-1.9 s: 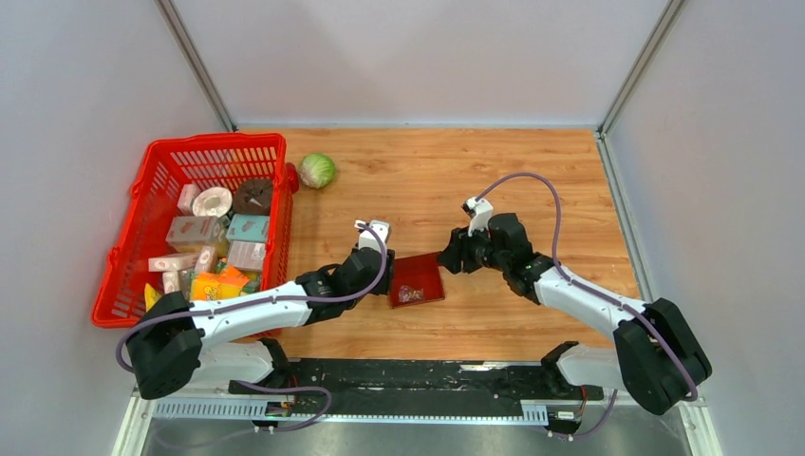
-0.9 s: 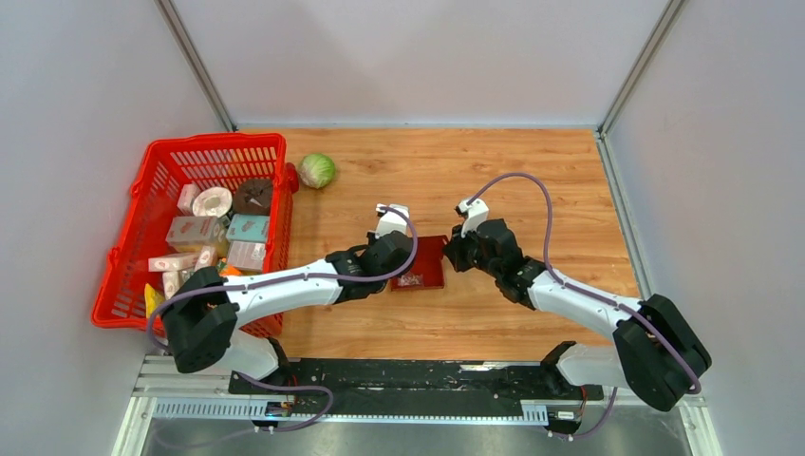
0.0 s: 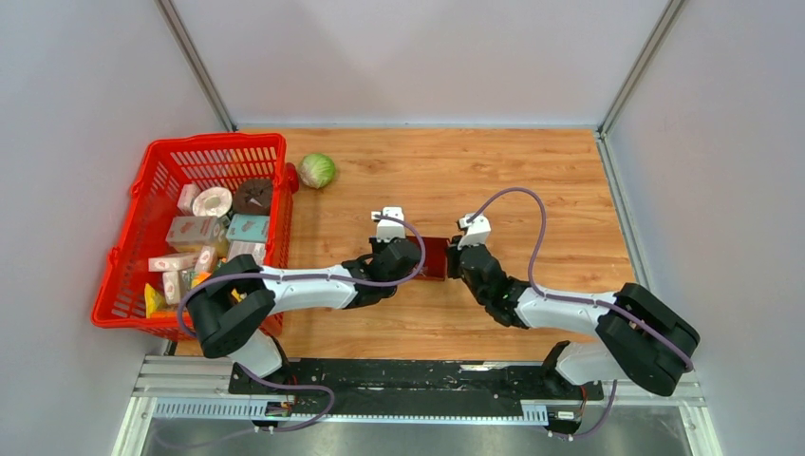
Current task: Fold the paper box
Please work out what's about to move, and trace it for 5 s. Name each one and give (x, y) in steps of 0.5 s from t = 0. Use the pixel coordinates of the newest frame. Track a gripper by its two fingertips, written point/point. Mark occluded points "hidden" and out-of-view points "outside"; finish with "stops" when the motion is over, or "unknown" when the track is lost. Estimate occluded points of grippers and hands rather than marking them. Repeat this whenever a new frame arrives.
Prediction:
robot's left gripper: (397, 247)/(397, 247) (397, 250)/(397, 250) (395, 252)/(395, 252) (392, 253)/(392, 253) (391, 253)/(391, 253) (393, 254)/(393, 254) (394, 257)/(394, 257) (389, 260)/(406, 263) (374, 247)/(387, 242) (390, 266)/(400, 260) (393, 264)/(398, 261)
robot's right gripper: (446, 249)/(446, 249) (445, 254)/(445, 254) (439, 256)/(445, 257) (457, 247)/(484, 250) (433, 236)/(453, 247) (429, 242)/(444, 254) (429, 240)/(437, 248) (429, 244)/(438, 252) stops

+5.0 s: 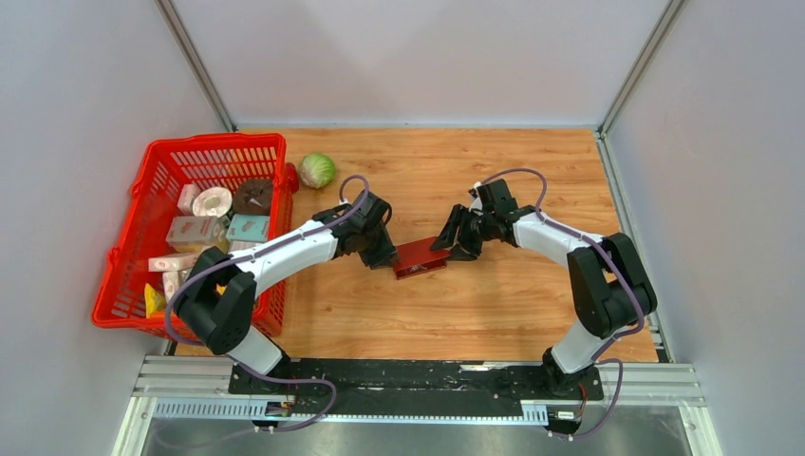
red paper box: (419, 258) (421, 258) (420, 261) (421, 261) (423, 258) (430, 246) (431, 246) (431, 246) (428, 247) (413, 249) (404, 260)
robot's left gripper: (393, 264)/(398, 261) (392, 268)/(399, 265) (392, 271)/(399, 268) (391, 272)/(399, 269) (384, 275)/(396, 270) (386, 263)/(403, 257) (385, 254)/(404, 247) (406, 234)/(427, 227) (414, 246)/(427, 241) (402, 251)/(409, 247) (393, 272)/(398, 266)
robot's right gripper: (431, 248)/(444, 256) (438, 251)/(460, 258) (441, 250)/(451, 252) (442, 252)/(448, 254) (441, 252)/(445, 253) (450, 253)/(452, 254) (450, 254)/(452, 255) (450, 254)/(452, 255) (449, 253)/(455, 256) (431, 251)/(460, 244) (406, 292)/(431, 261)

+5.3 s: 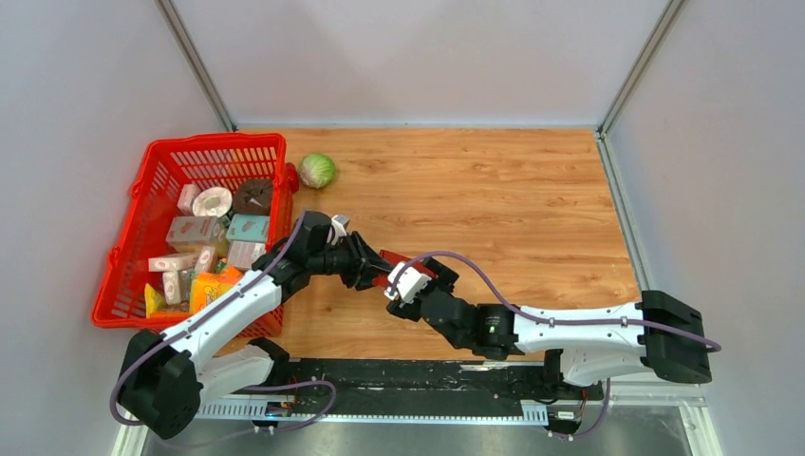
red paper box: (402, 271) (409, 270) hidden (422, 285) (418, 285) (414, 285) stops
robot's left gripper: (392, 278)/(396, 272) (392, 278)/(399, 264) (351, 254)/(364, 250) (369, 262)/(376, 262) (377, 255)/(380, 255) (388, 256)/(389, 256) (388, 255)/(389, 255) (388, 257)/(391, 258) (387, 259)/(395, 264) (389, 255)/(394, 259) (396, 256)/(397, 257)
robot's right gripper: (404, 289)/(426, 261) (415, 283)/(425, 272) (427, 284)/(434, 276) (418, 291)/(424, 285) (411, 292)/(417, 285) stops

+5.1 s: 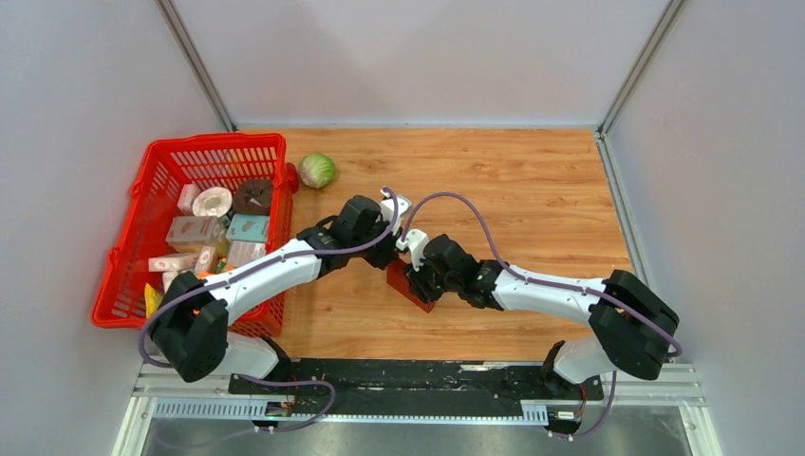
robot's left gripper: (396, 256)/(397, 257) (396, 256)/(396, 256) (393, 259)/(393, 259) (393, 259)/(393, 259) (390, 268)/(390, 268) (378, 270)/(379, 271) (382, 270)/(386, 271) (387, 261)/(391, 263) stops
robot's right gripper: (410, 291)/(416, 284) (411, 290)/(416, 284) (411, 290)/(416, 284) (411, 290)/(416, 284) (412, 290)/(419, 282) (411, 290)/(419, 280) (410, 291)/(420, 279) (411, 289)/(420, 279) (411, 289)/(420, 280) (415, 291)/(434, 275) (446, 287)/(456, 283)

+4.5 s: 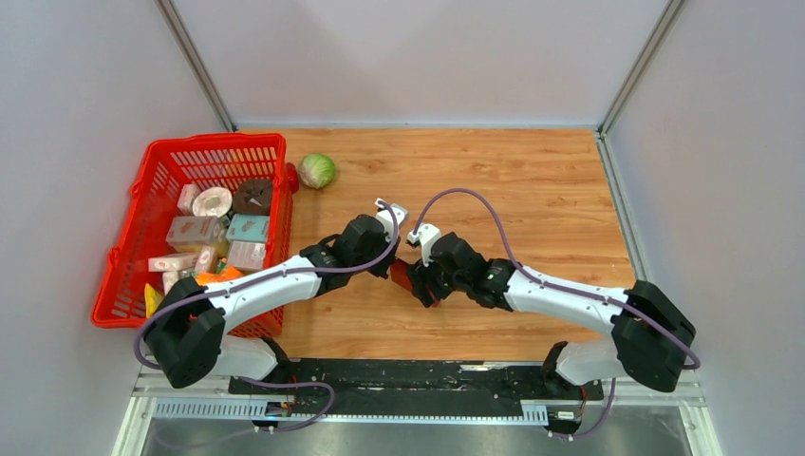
robot's right gripper: (414, 292)/(432, 276) (445, 286)/(456, 281) (446, 283)/(455, 278) (440, 277)/(447, 273) (440, 276)/(443, 274) (439, 273)/(439, 273) (439, 276)/(439, 276) (441, 273)/(441, 273) (441, 273)/(441, 273) (438, 276)/(438, 276) (435, 288)/(459, 292)

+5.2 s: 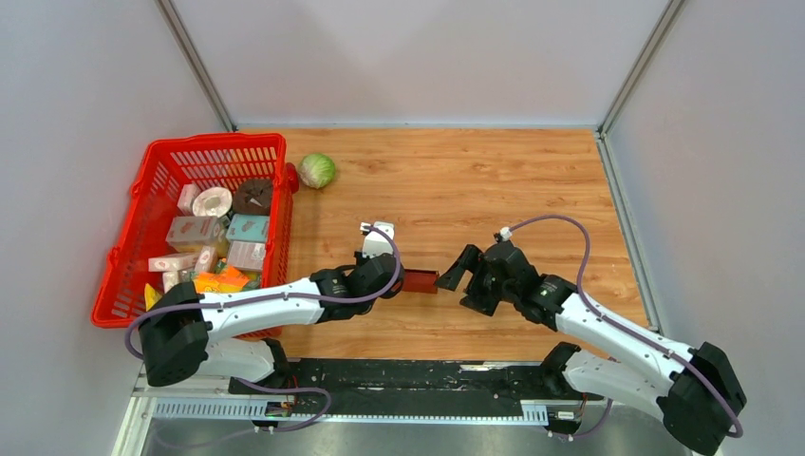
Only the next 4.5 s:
robot's right gripper: (435, 284)/(459, 301) (417, 264)/(431, 290) (419, 264)/(427, 284) (418, 262)/(422, 276) (416, 261)/(419, 273) (419, 264)/(421, 271) (420, 265)/(421, 269) (435, 251)/(446, 265) (431, 259)/(437, 264) (432, 260)/(435, 263)

